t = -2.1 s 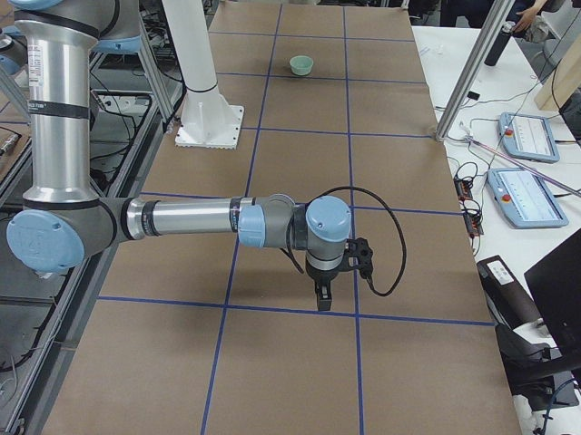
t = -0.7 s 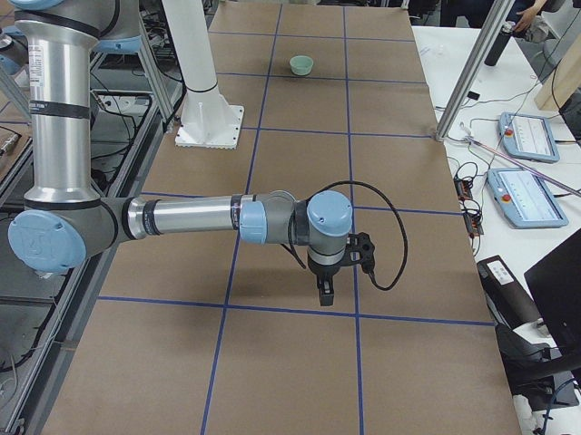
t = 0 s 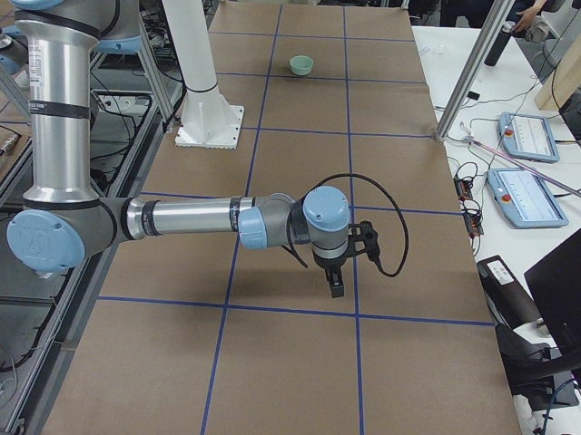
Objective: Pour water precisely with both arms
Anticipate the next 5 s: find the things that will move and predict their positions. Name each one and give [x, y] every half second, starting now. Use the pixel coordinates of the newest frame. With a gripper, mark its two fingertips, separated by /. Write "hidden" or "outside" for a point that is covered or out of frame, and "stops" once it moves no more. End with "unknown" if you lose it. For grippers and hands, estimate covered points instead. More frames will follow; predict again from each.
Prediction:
pale green bowl: [301, 65] [301, 65] [301, 65] [301, 65] [301, 65] [301, 66] [301, 68] [308, 79] [319, 96] [327, 111] [326, 122]
robot's left gripper: outside [336, 19]/[333, 24] [320, 40]/[318, 48] [305, 50]/[302, 58] [303, 56]/[301, 62] [303, 60]/[302, 62] [301, 61]/[301, 61] [309, 68]/[309, 68] [320, 81]/[320, 81] [326, 104]/[326, 104] [326, 117]/[326, 117]
robot's right gripper: [328, 259]/[335, 291] [332, 253]/[336, 284] [332, 252]/[336, 283] [332, 253]/[336, 284] [332, 254]/[336, 285] [332, 253]/[336, 284] stops

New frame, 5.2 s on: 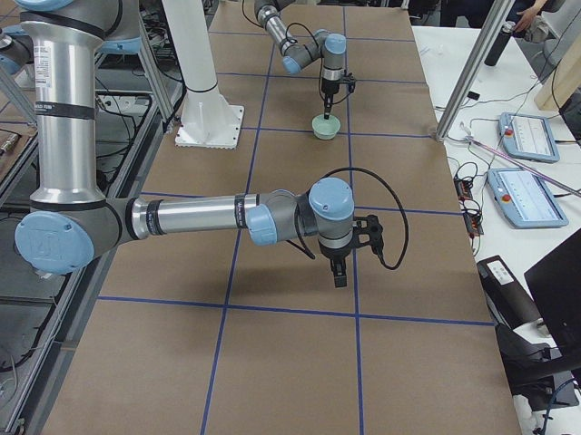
robot's left gripper: [326, 119]/[326, 120] [329, 111]/[329, 118] [338, 80]/[337, 90] [343, 45]/[338, 54] [347, 22]/[341, 30] [343, 18]/[339, 25] stops
robot's right gripper: [336, 250]/[340, 281] [336, 249]/[340, 280] [338, 237]/[340, 267] [339, 215]/[337, 243] [340, 194]/[332, 218] [340, 190]/[328, 210] [331, 196]/[317, 212] [328, 212]/[313, 226] [328, 228]/[313, 242] [335, 233]/[319, 246] [344, 237]/[328, 250]

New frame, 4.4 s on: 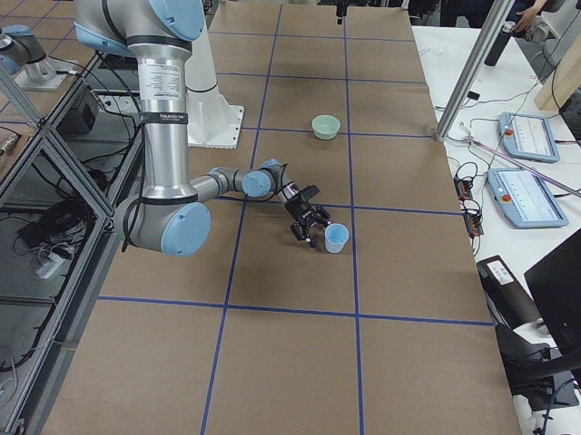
light blue cup: [336, 237] [337, 238] [339, 239] [341, 238] [346, 224] [350, 211] [348, 190] [341, 167] [327, 151] [320, 141] [319, 135]
robot's right gripper: [331, 234]/[315, 247] [343, 235]/[328, 248] [347, 240]/[330, 253] [353, 243]/[336, 256] [356, 237]/[344, 247] [360, 210]/[351, 222] [358, 182]/[354, 197] [343, 162]/[345, 175] [322, 145]/[332, 155] [315, 137]/[329, 144] [315, 131]/[329, 138]

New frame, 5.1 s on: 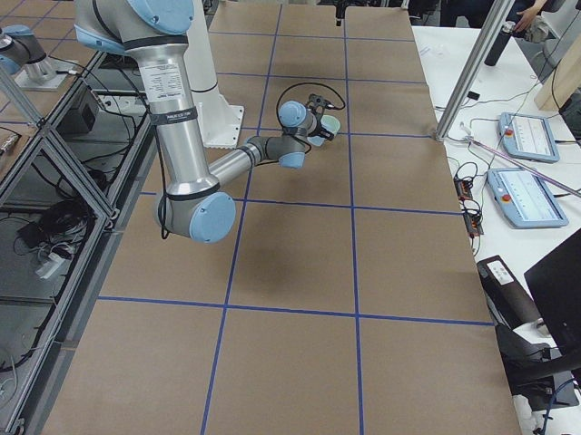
light blue cup: [319, 134] [319, 129] [320, 124] [320, 122] [319, 120] [318, 118] [318, 116] [319, 112] [320, 106] [322, 101] [330, 106]
robot's right gripper: [315, 130]/[329, 137] [317, 125]/[330, 132] [318, 119]/[331, 126] [318, 118]/[330, 125] [316, 119]/[329, 125] [315, 115]/[328, 120] [315, 115]/[327, 121] [314, 112]/[327, 118] [315, 105]/[327, 112] [320, 98]/[330, 107] [331, 100]/[336, 111]

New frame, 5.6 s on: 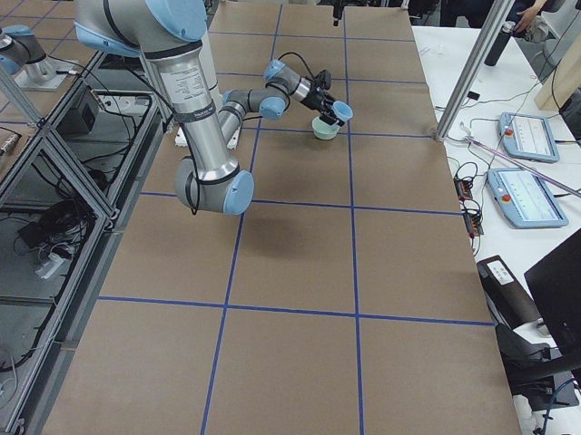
light blue cup: [340, 113] [338, 143] [337, 174] [335, 204] [333, 223] [331, 241] [330, 241] [330, 237] [327, 235] stops
robot's right gripper: [343, 114]/[344, 125] [348, 138]/[344, 151] [348, 176]/[342, 189] [344, 211]/[335, 224] [342, 240]/[332, 252] [342, 238]/[329, 255] [342, 235]/[328, 252] [334, 225]/[322, 242] [326, 216]/[314, 233] [325, 197]/[314, 215] [329, 166]/[320, 184]

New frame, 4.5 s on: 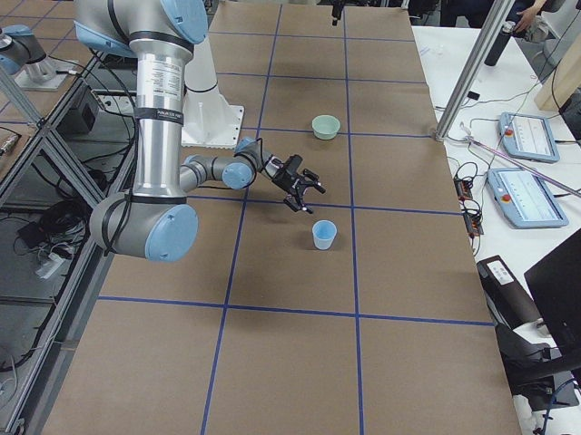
pale green bowl: [326, 127] [326, 127] [326, 127] [326, 127] [326, 127] [326, 127] [326, 127] [326, 127] [326, 128] [326, 129] [334, 116]
robot's left gripper: [337, 22]/[333, 27] [337, 21]/[333, 27] [339, 21]/[336, 26] [345, 28]/[344, 34] [342, 53]/[342, 62] [336, 77]/[337, 87] [329, 96]/[331, 108] [327, 106]/[329, 118] [326, 112]/[328, 124] [325, 120]/[326, 123] [330, 116]/[331, 116]
robot's right gripper: [325, 196]/[314, 215] [329, 166]/[321, 184] [355, 157]/[348, 176] [378, 178]/[378, 197] [388, 223]/[398, 248] [369, 278]/[384, 309] [350, 295]/[359, 331] [349, 297]/[357, 332] [350, 296]/[358, 331] stops

